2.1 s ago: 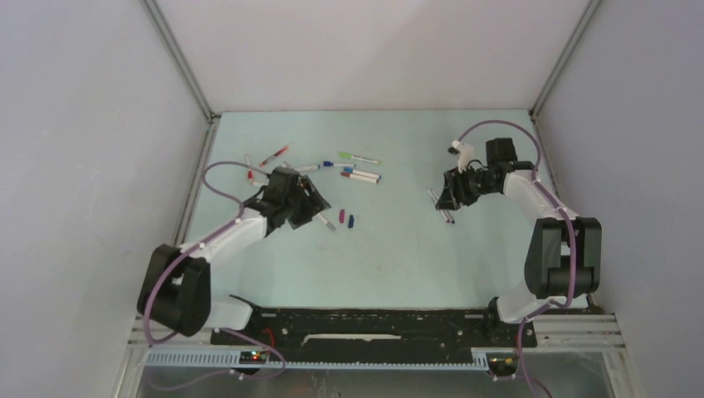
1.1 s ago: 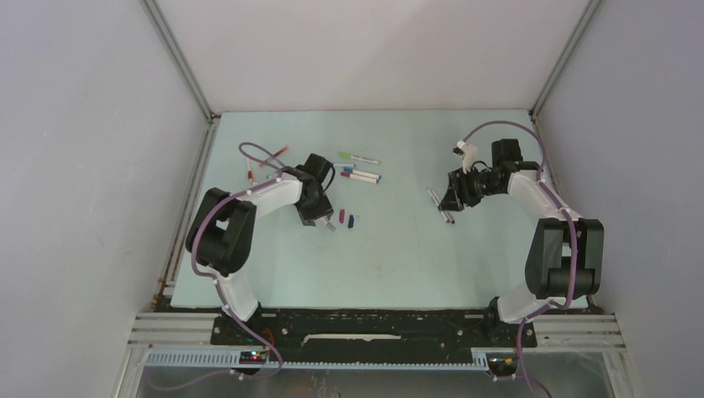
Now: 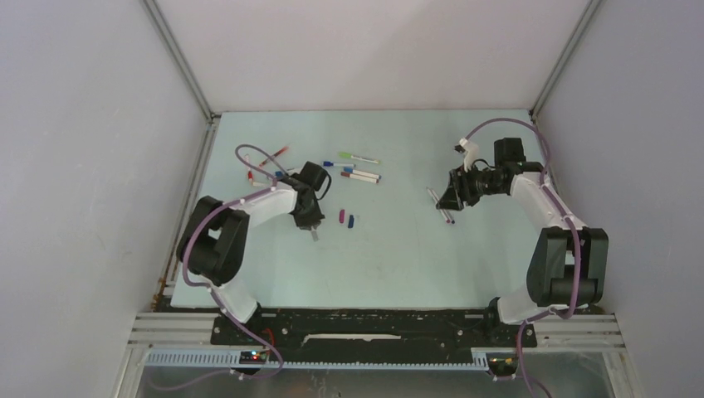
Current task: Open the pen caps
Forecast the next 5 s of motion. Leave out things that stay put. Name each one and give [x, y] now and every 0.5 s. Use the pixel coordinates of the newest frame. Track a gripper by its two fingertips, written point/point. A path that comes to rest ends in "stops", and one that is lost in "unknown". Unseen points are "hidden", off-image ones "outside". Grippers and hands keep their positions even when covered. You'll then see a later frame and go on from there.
white marker body: [312, 224] [317, 221] [358, 202] [393, 205] [401, 209] [408, 206] [415, 204] [415, 204] [414, 206] [411, 221] [407, 240]
grey marker cap: [315, 234] [319, 233] [359, 223] [392, 227] [399, 232] [406, 229] [412, 227] [412, 227] [412, 230] [405, 244] [397, 258]
robot's left gripper: [312, 227]/[314, 227] [316, 225]/[317, 224] [360, 213]/[362, 213] [394, 216]/[395, 216] [401, 221]/[402, 221] [402, 216]/[415, 219] [403, 223]/[417, 226] [413, 226]/[419, 227] [416, 229]/[418, 229] [411, 240]/[412, 240] [398, 265]/[399, 266]
robot's right gripper: [437, 206]/[445, 200] [422, 216]/[426, 206] [399, 229]/[404, 218] [395, 209]/[402, 205] [397, 206]/[401, 205] [401, 204]/[402, 204] [406, 201]/[407, 200] [406, 201]/[406, 201] [406, 203]/[407, 203] [426, 209]/[430, 190] [423, 260]/[411, 230]

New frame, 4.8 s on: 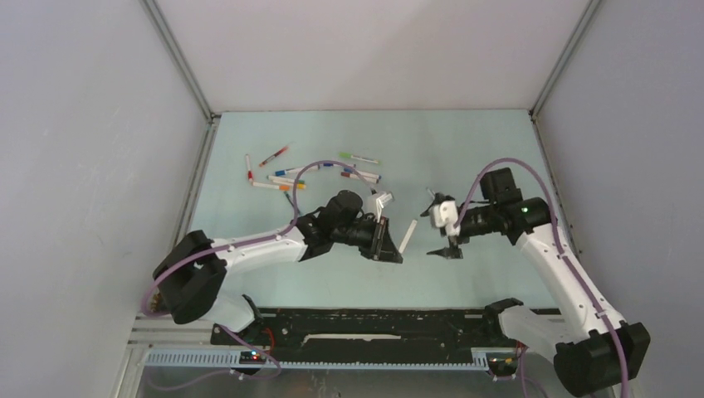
white marker body: [407, 237] [406, 246] [406, 251] [410, 251] [425, 240] [430, 235] [435, 224] [447, 203] [457, 191] [454, 195] [445, 203]
robot's left gripper: [401, 259]/[402, 260] [398, 270]/[399, 271] [399, 276]/[400, 276] [398, 277]/[399, 278] [401, 266]/[402, 267] [403, 265]/[404, 266] [376, 311]/[377, 312] [375, 280]/[376, 281] [356, 228]/[358, 229] [342, 227]/[343, 227] [343, 226]/[345, 227]
robot's right gripper: [426, 251]/[420, 217] [418, 263]/[405, 242] [412, 259]/[404, 250] [412, 256]/[411, 256] [418, 245]/[418, 245] [421, 244]/[421, 244] [442, 223]/[442, 223] [454, 203]/[455, 202] [460, 193]/[461, 192] [453, 199]/[456, 198] [449, 203]/[455, 202]

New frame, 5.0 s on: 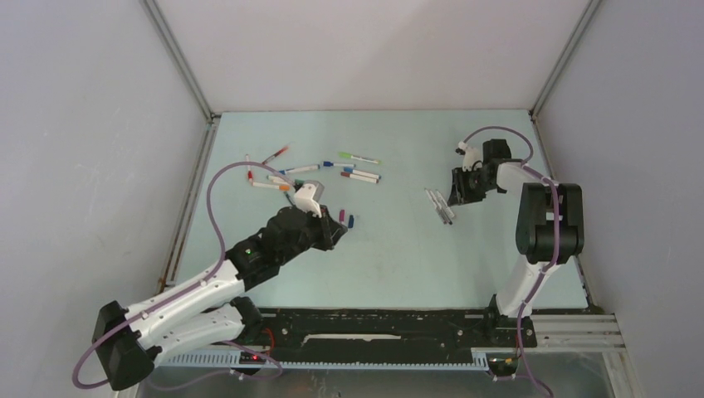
robot's left gripper: [343, 227]/[345, 227] [347, 227]/[349, 227] [358, 217]/[360, 217] [364, 214]/[366, 214] [361, 220]/[364, 220] [360, 219]/[366, 220] [332, 204]/[353, 206] [289, 209]/[312, 200] [291, 218]/[306, 210] [290, 214]/[298, 210] [292, 210]/[292, 210]

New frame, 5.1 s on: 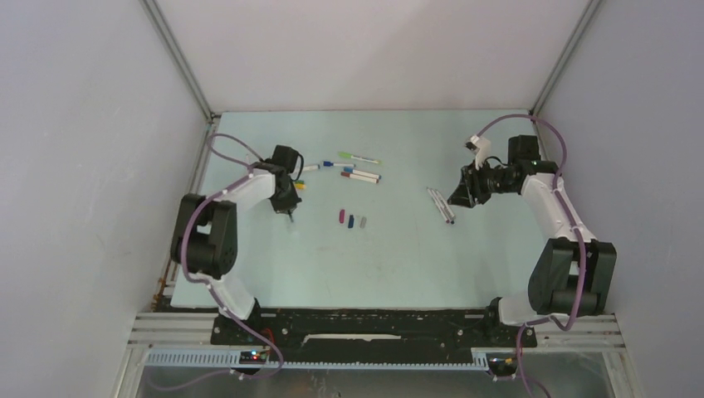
thin dark green pen: [288, 208] [307, 206] [358, 197] [384, 203] [406, 208] [413, 211] [416, 210] [420, 206] [425, 197] [447, 154] [461, 151]
clear pen cap: [293, 223] [310, 223] [359, 218] [382, 225] [403, 231] [410, 234] [415, 233] [418, 229] [417, 230] hidden hidden
robot's left gripper: [289, 211]/[289, 211] [308, 204]/[308, 204] [360, 202]/[360, 202] [392, 209]/[392, 209] [407, 215]/[407, 215] [415, 219]/[415, 219] [407, 213]/[425, 221] [410, 223]/[424, 228] [419, 232]/[421, 233] [429, 228]/[429, 228] [410, 256]/[410, 256]
robot's right gripper: [448, 201]/[454, 196] [433, 214]/[436, 205] [414, 217]/[416, 208] [409, 213]/[410, 203] [408, 211]/[410, 203] [408, 208]/[408, 205] [411, 205]/[411, 205] [415, 200]/[415, 200] [415, 198]/[415, 198] [434, 162]/[434, 162] [455, 146]/[455, 146]

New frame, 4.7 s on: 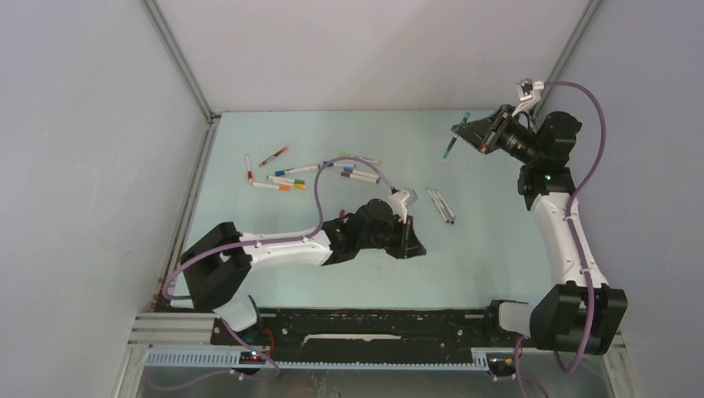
thin dark green pen: [456, 135] [464, 163] [467, 182] [466, 192] [464, 201] [459, 205] [453, 208] stops
robot's left gripper: [424, 250]/[424, 250] [400, 246]/[400, 246] [370, 236]/[370, 236] [364, 237]/[364, 237] [363, 238]/[363, 238] [364, 238]/[364, 238] [364, 239]/[364, 239] [372, 240]/[372, 240] [379, 233]/[379, 233] [371, 225]/[371, 225] [372, 226]/[373, 226]
robot's right gripper: [454, 127]/[454, 127] [460, 163]/[460, 163] [466, 177]/[466, 177] [463, 187]/[463, 187] [460, 194]/[461, 194] [455, 201]/[458, 201] stops

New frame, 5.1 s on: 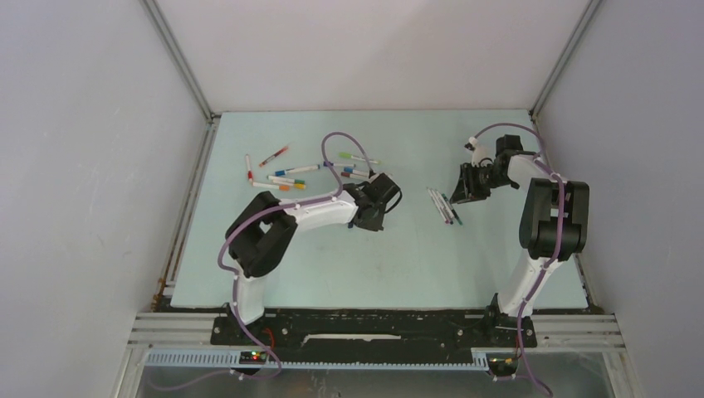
robot's left gripper: [371, 226]/[373, 226] [370, 225]/[375, 226] [366, 209]/[377, 211] [318, 193]/[342, 191] [272, 193]/[294, 176] [274, 194]/[291, 177] [266, 188]/[278, 176] [266, 184]/[274, 176] [264, 184]/[272, 176] [265, 186]/[272, 180] [264, 188]/[269, 184]

